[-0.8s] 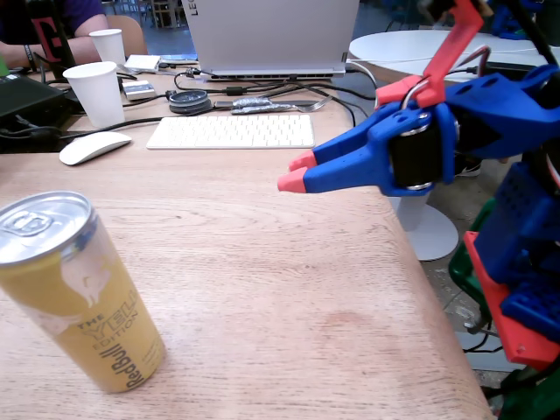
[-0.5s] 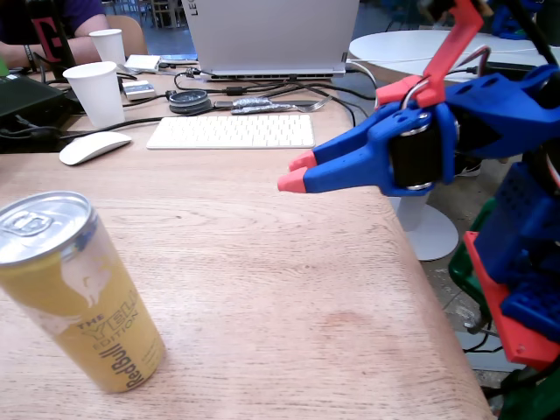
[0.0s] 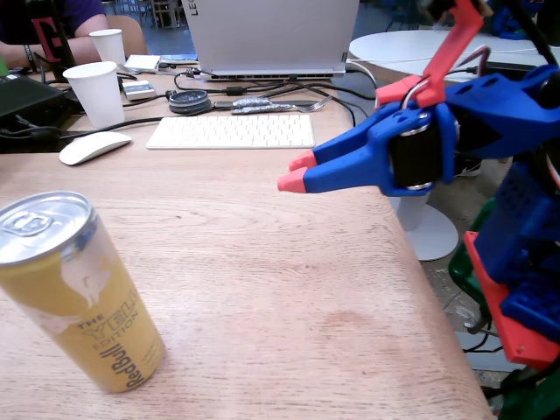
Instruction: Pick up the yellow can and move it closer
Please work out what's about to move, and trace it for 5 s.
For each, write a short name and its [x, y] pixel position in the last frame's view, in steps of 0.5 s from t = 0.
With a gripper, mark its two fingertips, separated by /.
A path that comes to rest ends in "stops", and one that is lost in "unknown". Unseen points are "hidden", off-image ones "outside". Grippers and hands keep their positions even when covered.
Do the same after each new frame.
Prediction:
yellow Red Bull can: [77, 291] [77, 291] [77, 291] [77, 291] [77, 291] [77, 291] [77, 291] [77, 291] [73, 297] [70, 303] [70, 303]
gripper: [285, 188]/[285, 188] [287, 205]/[287, 205] [262, 254]/[262, 254] [271, 309]/[271, 309] [250, 292]/[250, 292] [186, 281]/[192, 256] [196, 248]/[212, 214] [145, 237]/[177, 201] [52, 309]/[97, 243] [26, 309]/[80, 243] [16, 313]/[72, 240]

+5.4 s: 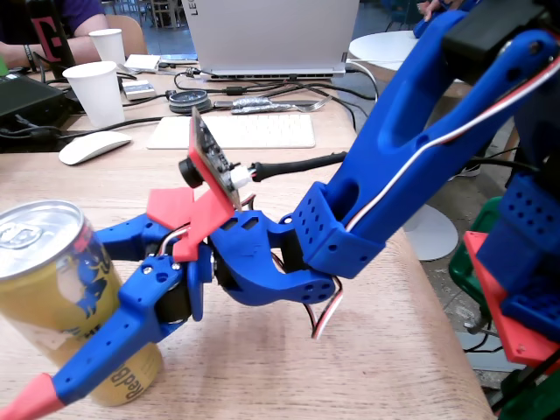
yellow Red Bull can: [70, 303] [89, 282] [107, 260] [147, 246] [221, 241] [294, 236] [335, 227] [329, 213] [322, 199] stops
gripper: outside/[41, 263] outside/[19, 286] [29, 296]/[53, 265] [86, 232]/[102, 209] [205, 203]/[205, 185] [286, 224]/[279, 204] [292, 237]/[286, 216] [280, 186]/[284, 175] stops

